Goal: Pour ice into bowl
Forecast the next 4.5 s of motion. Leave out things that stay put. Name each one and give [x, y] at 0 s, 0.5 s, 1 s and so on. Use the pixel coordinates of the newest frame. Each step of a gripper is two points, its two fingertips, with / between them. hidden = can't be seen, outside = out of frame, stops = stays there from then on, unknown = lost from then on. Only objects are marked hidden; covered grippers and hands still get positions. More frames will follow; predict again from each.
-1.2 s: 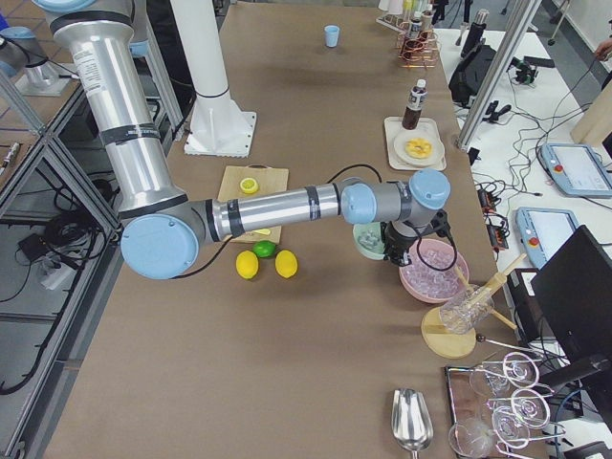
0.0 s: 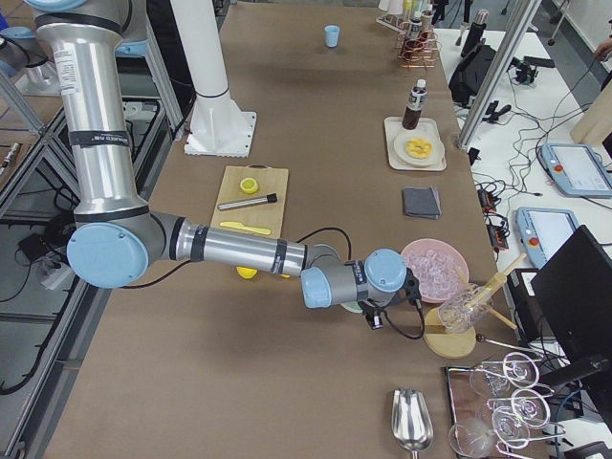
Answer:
light green bowl: [357, 292] [343, 302] [335, 309] stops
robot's right gripper: [366, 311]/[367, 312] [352, 320]/[353, 322] [343, 331]/[344, 332] [350, 318]/[354, 333] [371, 296]/[378, 323] [386, 284]/[395, 317] [401, 264]/[408, 298] [395, 254]/[400, 287] [380, 268]/[383, 302] [374, 279]/[377, 313]

